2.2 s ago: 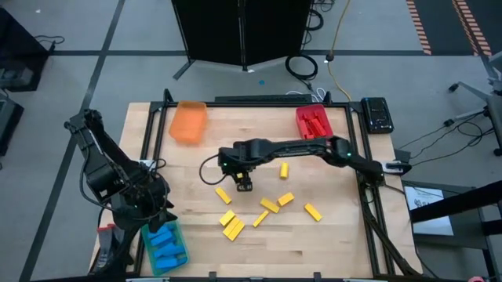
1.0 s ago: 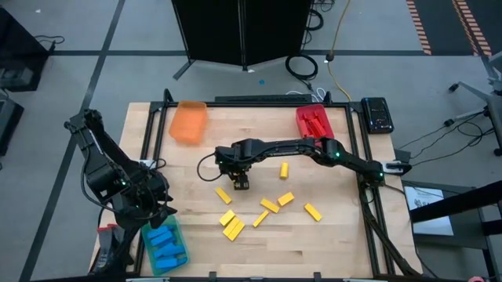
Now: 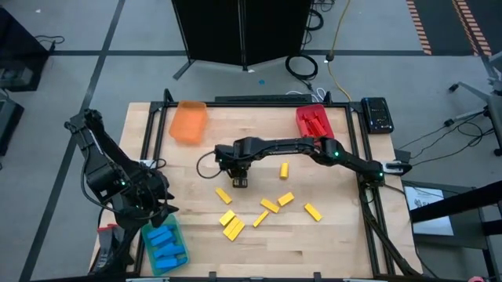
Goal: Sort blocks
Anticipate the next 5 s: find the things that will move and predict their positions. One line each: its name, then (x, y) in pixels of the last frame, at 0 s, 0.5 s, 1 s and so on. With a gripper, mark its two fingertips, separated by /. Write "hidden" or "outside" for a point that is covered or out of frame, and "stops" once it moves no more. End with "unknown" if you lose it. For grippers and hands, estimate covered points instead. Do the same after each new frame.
yellow cube: hidden (206, 130) (198, 124) (199, 117) (212, 98) (229, 86) (246, 77) (258, 72) (250, 69) (250, 62) (244, 68)
robot's left gripper: (174, 198)/(179, 210) (178, 192)/(183, 203) (182, 184)/(187, 194) (178, 136)/(184, 138) (176, 117)/(184, 117) (220, 94)/(221, 96) (235, 91)/(235, 92) (239, 71)/(240, 80) (237, 67)/(236, 78) (239, 69)/(240, 84) (240, 71)/(241, 84)
robot's right gripper: (237, 172)/(237, 168) (204, 136)/(206, 132) (193, 119)/(196, 117) (196, 117)/(198, 115) (209, 103)/(210, 99) (230, 79)/(231, 76) (244, 81)/(245, 76) (254, 78)/(254, 72) (249, 73)/(249, 68) (249, 65)/(249, 61) (242, 74)/(241, 69)

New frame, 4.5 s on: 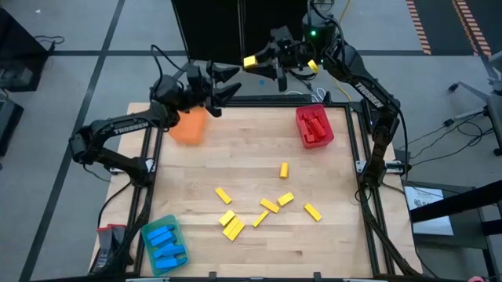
yellow cube: (250, 62) (244, 68) (241, 72) stops
robot's right gripper: (249, 65)/(249, 61) (242, 74)/(241, 69) (240, 75)/(240, 70) stops

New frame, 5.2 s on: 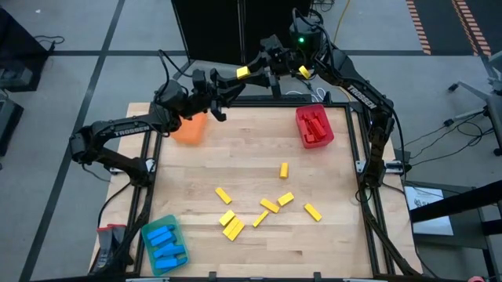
yellow cube: (243, 72) (243, 72) (244, 73) (248, 83) (254, 99) (259, 155) (242, 185) (236, 203) stops
robot's left gripper: (242, 75)/(243, 81) (241, 73)/(241, 79) (241, 74)/(242, 79) (241, 74)/(242, 79) (239, 72)/(240, 75) (242, 77)/(243, 80) (242, 113)/(244, 117) (229, 155)/(230, 166) (234, 166)/(235, 178) (231, 187)/(231, 201) (242, 194)/(244, 207)
robot's right gripper: (241, 80)/(241, 75) (242, 81)/(241, 76) (243, 83)/(242, 79) (243, 84)/(242, 79) (243, 87)/(242, 78) (244, 95)/(242, 82) (287, 106)/(289, 92) (291, 108)/(293, 94) stops

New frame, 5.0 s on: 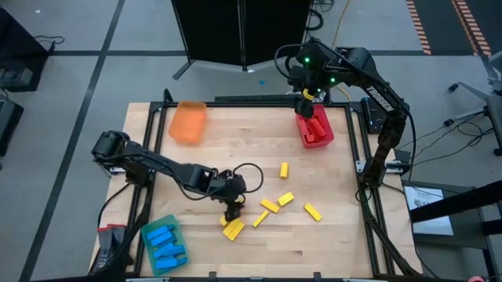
yellow cube: (236, 204) hidden hidden hidden hidden hidden hidden (208, 96) (199, 103) hidden hidden
robot's left gripper: (242, 194)/(244, 207) (230, 194)/(238, 203) (232, 197)/(239, 206) (233, 196)/(239, 206) (235, 200)/(241, 210) (233, 203)/(237, 209) (243, 182)/(247, 187) (219, 101)/(224, 106) (196, 105)/(201, 108) (188, 109)/(194, 111) (193, 119)/(198, 121)
robot's right gripper: (291, 106)/(294, 93) (291, 107)/(294, 93) (291, 106)/(294, 93) (291, 106)/(294, 93) (291, 107)/(294, 94) (291, 107)/(295, 94) (292, 104)/(296, 92) (337, 103)/(337, 89) (401, 119)/(402, 106) (340, 132)/(336, 124) (331, 136)/(327, 129)

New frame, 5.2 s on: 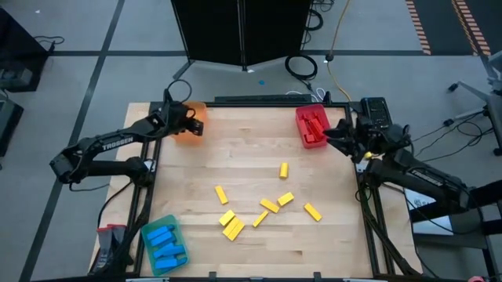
robot's left gripper: (192, 119)/(198, 120) (184, 125)/(191, 127) (200, 123)/(208, 130) (219, 151)/(216, 164) (223, 178)/(214, 188) (226, 190)/(216, 199) (225, 195)/(216, 203) (222, 195)/(219, 199) (226, 152)/(228, 156) (190, 113)/(195, 115) (191, 111)/(195, 111)
robot's right gripper: (326, 138)/(322, 132) (324, 137)/(321, 132) (324, 136)/(320, 130) (321, 138)/(319, 132) (320, 139)/(317, 135) (320, 142)/(317, 137) stops

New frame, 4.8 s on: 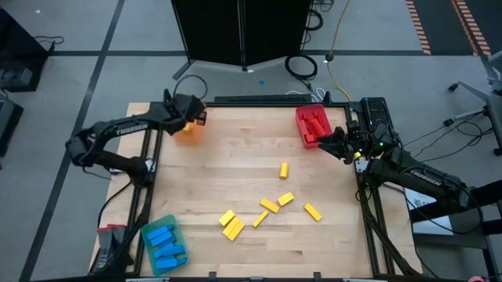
robot's left gripper: (184, 110)/(189, 111) (193, 117)/(197, 117) (193, 119)/(201, 121) (200, 105)/(212, 108) (245, 99)/(252, 111) (272, 117)/(280, 122) (285, 129)/(295, 135) (285, 144)/(295, 149) (282, 149)/(293, 154) (281, 160)/(291, 166) (279, 164)/(290, 168)
robot's right gripper: (318, 145)/(315, 140) (318, 145)/(316, 139) (318, 145)/(316, 139) (318, 142)/(316, 137) (317, 138)/(317, 133) (317, 138)/(317, 133) (316, 140)/(316, 135) (317, 135)/(319, 132) (354, 156)/(348, 146) (359, 152)/(353, 144) (360, 152)/(353, 144)

